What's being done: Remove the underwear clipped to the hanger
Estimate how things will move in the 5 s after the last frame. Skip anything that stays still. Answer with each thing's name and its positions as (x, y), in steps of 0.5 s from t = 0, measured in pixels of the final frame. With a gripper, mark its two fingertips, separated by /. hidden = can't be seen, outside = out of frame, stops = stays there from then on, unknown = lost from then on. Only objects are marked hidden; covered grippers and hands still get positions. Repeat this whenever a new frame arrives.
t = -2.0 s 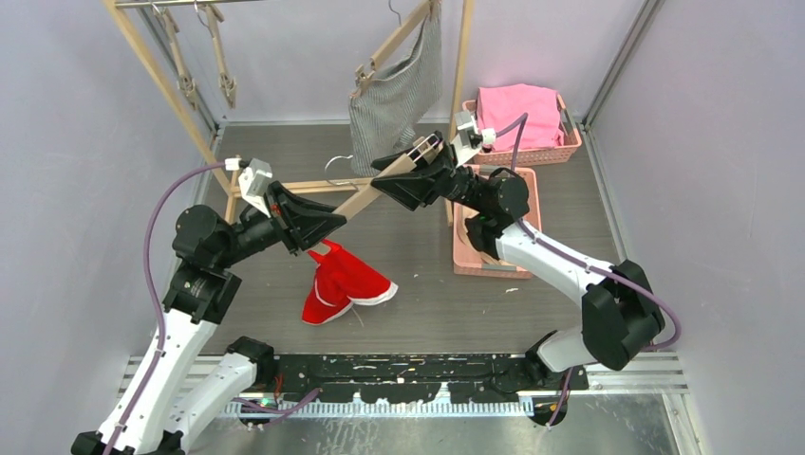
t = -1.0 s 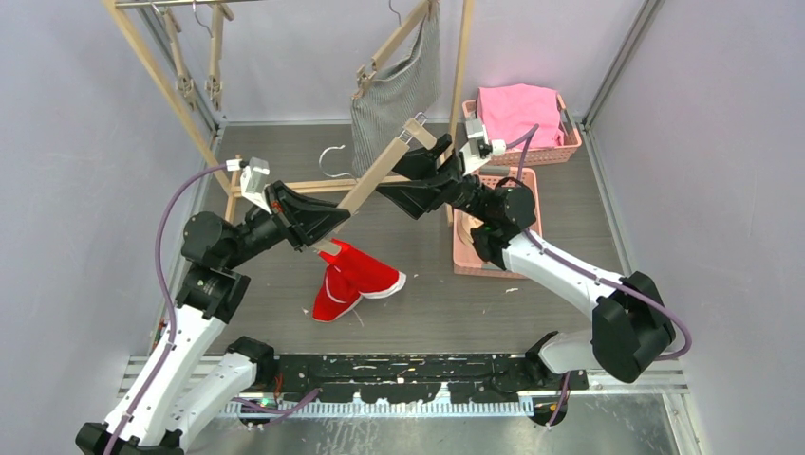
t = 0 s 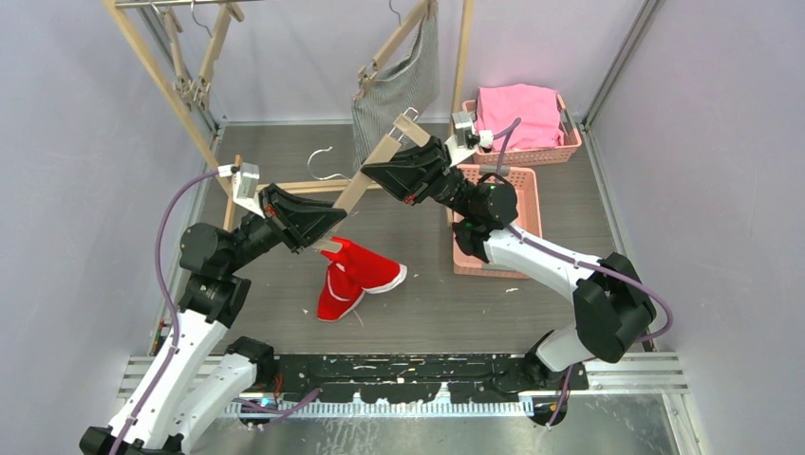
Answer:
red underwear: (357, 275) (357, 273) (370, 274) (376, 286) (376, 287) (376, 287) (376, 287) (376, 287) (375, 288) (374, 291) (420, 250)
wooden clip hanger: (365, 178) (370, 177) (376, 177) (375, 178) (374, 180) (372, 182) (353, 190) (316, 187) (288, 167) (284, 135) (282, 100)
robot's left gripper: (343, 206)/(344, 209) (322, 208)/(337, 224) (338, 221)/(340, 223) (331, 209)/(343, 227) (344, 203)/(353, 219) (350, 214)/(351, 216) (335, 222)/(335, 224) (290, 224)/(292, 225) (272, 202)/(274, 203) (278, 164)/(281, 165) (266, 117)/(269, 117)
robot's right gripper: (364, 164)/(364, 160) (366, 168)/(366, 164) (375, 167)/(375, 162) (374, 168)/(374, 163) (373, 169)/(373, 165) (372, 170)/(372, 166) (367, 190)/(373, 158) (358, 222)/(384, 197) (365, 303)/(387, 275) (378, 297)/(378, 297) (431, 215)/(431, 215)

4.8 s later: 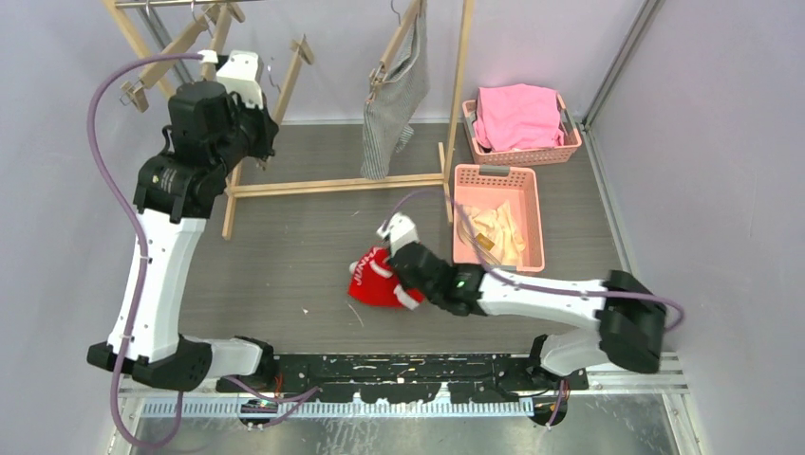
red underwear: (384, 279) (495, 192) (492, 226) stops
wooden clip hanger: (283, 102) (279, 97) (285, 96) (279, 57) (278, 50) (271, 47) (267, 44) (265, 43) (260, 47) (256, 50) (253, 50)
robot's left gripper: (270, 126)/(274, 126) (268, 120)/(271, 121) (275, 117)/(277, 117) (268, 86)/(271, 86) (267, 70)/(270, 71) (263, 77)/(266, 77) (255, 59)/(258, 60) (258, 61)/(261, 61) (251, 62)/(260, 62) (217, 58)/(241, 58) (234, 89)/(254, 93)
robot's right gripper: (399, 260)/(399, 260) (498, 182)/(499, 182) (488, 213)/(507, 214) (489, 202)/(526, 209) (490, 203)/(528, 209) (483, 206)/(521, 211) (479, 208)/(516, 211) (479, 208)/(516, 212) (478, 210)/(516, 213) (463, 167)/(505, 167) (439, 122)/(483, 119)

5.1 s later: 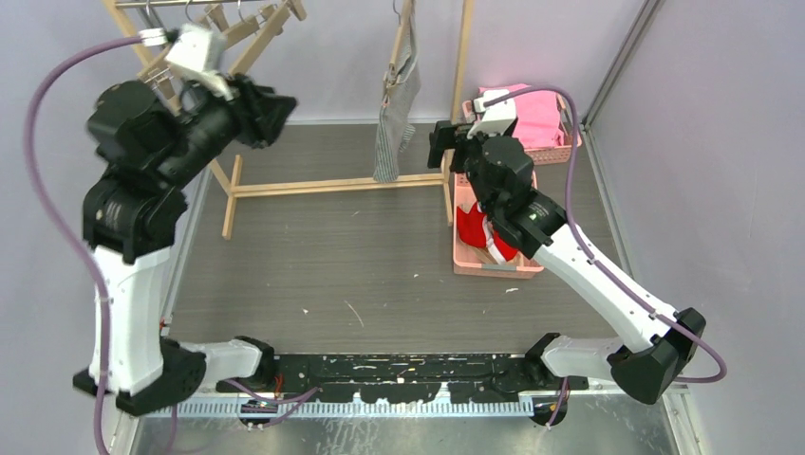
gray striped underwear: (396, 104) (396, 104) (396, 104) (396, 102) (396, 99) (395, 97) (398, 93) (406, 84) (406, 79) (400, 78) (364, 78)
wooden clip hanger: (398, 43) (398, 43) (399, 43) (399, 41) (398, 40) (397, 38) (400, 35) (402, 34) (402, 35) (395, 31) (364, 30)
robot's left gripper: (276, 90)/(296, 97) (337, 55)/(362, 63) (353, 36)/(379, 44) (373, 39)/(399, 49) (383, 34)/(401, 42) (378, 44)/(394, 52) (382, 46)/(393, 52) (387, 53)/(398, 59) (387, 47)/(398, 53) (384, 45)/(391, 49) (354, 49)/(359, 51)
robot's right gripper: (434, 133)/(477, 129) (428, 169)/(468, 162) (408, 161)/(423, 158) (390, 157)/(405, 153) (388, 160)/(405, 155) (389, 166)/(406, 160) (392, 169)/(411, 163) (394, 167)/(415, 161) (398, 176)/(420, 169) (399, 181)/(421, 174) (400, 186)/(422, 179)

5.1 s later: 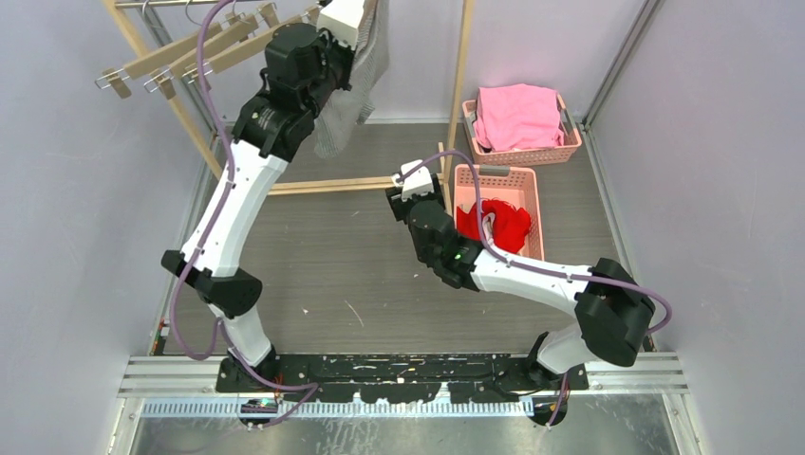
gray striped underwear: (347, 78) (351, 88) (329, 156) (325, 223) (333, 261) (343, 269) (351, 273) (352, 269) (352, 271) (353, 267) (356, 256)
wooden clip hanger: (350, 31) (340, 35) (330, 103) (325, 181) (331, 223) (343, 233) (350, 234) (353, 231) (354, 230) (356, 230) (363, 217)
robot's left gripper: (344, 46)/(349, 48) (330, 52)/(335, 54) (309, 129)/(314, 131) (279, 217)/(284, 220) (301, 253)/(304, 257) (310, 259)/(312, 263) (316, 254)/(319, 258) (319, 252)/(322, 256) (319, 250)/(321, 253) (319, 248)/(321, 252) (326, 235)/(328, 239)
robot's right gripper: (400, 188)/(422, 181) (404, 190)/(426, 183) (410, 185)/(434, 179) (443, 167)/(481, 155) (409, 198)/(433, 164) (398, 221)/(404, 176) (390, 222)/(390, 186) (389, 213)/(387, 192) (390, 216)/(387, 191) (391, 210)/(390, 195) (394, 213)/(389, 181)

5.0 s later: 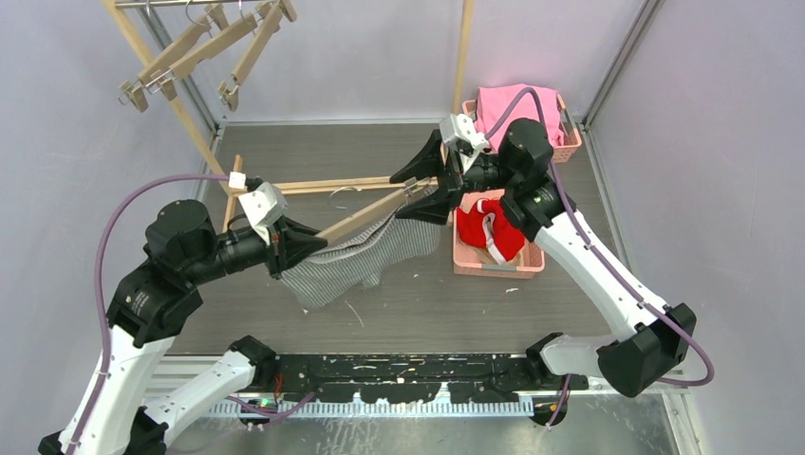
gray striped underwear: (356, 255) (345, 266) (276, 310) (323, 290) (333, 288) (359, 277) (366, 276) (368, 273) stops
wooden clip hanger: (364, 216) (363, 213) (365, 210) (367, 203) (372, 189) (375, 176) (376, 171) stops
robot's left gripper: (326, 234)/(328, 238) (326, 230)/(328, 235) (327, 230)/(329, 234) (334, 224)/(336, 228) (344, 212)/(347, 215) (350, 204)/(352, 206) (352, 201)/(354, 204) (352, 199)/(354, 201) (340, 195)/(351, 207) (331, 206)/(349, 222) (341, 218)/(348, 225)
robot's right gripper: (394, 213)/(389, 181) (393, 210)/(388, 191) (395, 219)/(388, 184) (389, 212)/(397, 181) (390, 193)/(393, 163) (385, 186)/(383, 161) (376, 183)/(375, 161) (361, 165)/(361, 161) stops

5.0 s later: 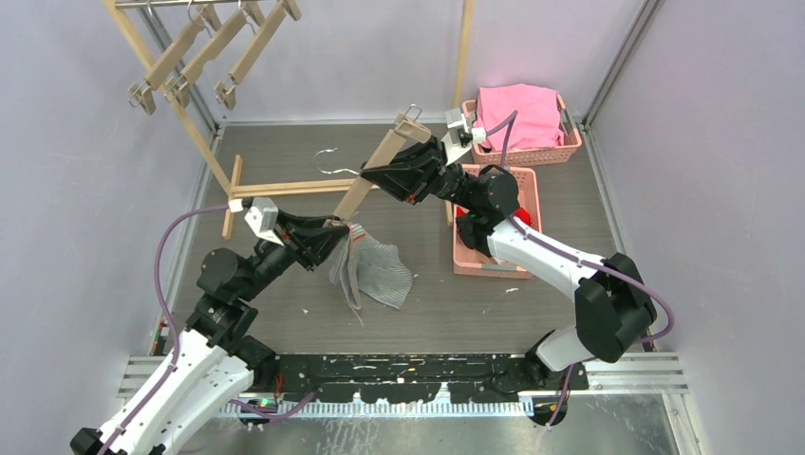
gray striped underwear: (370, 269) (370, 272) (372, 275) (373, 275) (374, 274) (378, 292) (382, 305) (386, 309) stops
robot's left gripper: (341, 218)/(348, 225) (339, 222)/(341, 225) (341, 225)/(348, 233) (344, 228)/(351, 239) (345, 225)/(361, 254) (350, 227)/(357, 237) (345, 215)/(358, 233) (356, 203)/(365, 217) (362, 214)/(363, 217) (360, 217)/(362, 220) (344, 213)/(345, 215)
robot's right gripper: (361, 170)/(361, 166) (363, 172)/(363, 167) (365, 174)/(365, 170) (367, 175)/(367, 170) (369, 170)/(369, 166) (374, 172)/(374, 167) (374, 173)/(374, 168) (373, 175)/(373, 171) (373, 177)/(373, 173) (375, 178)/(374, 173) (369, 199)/(373, 168)

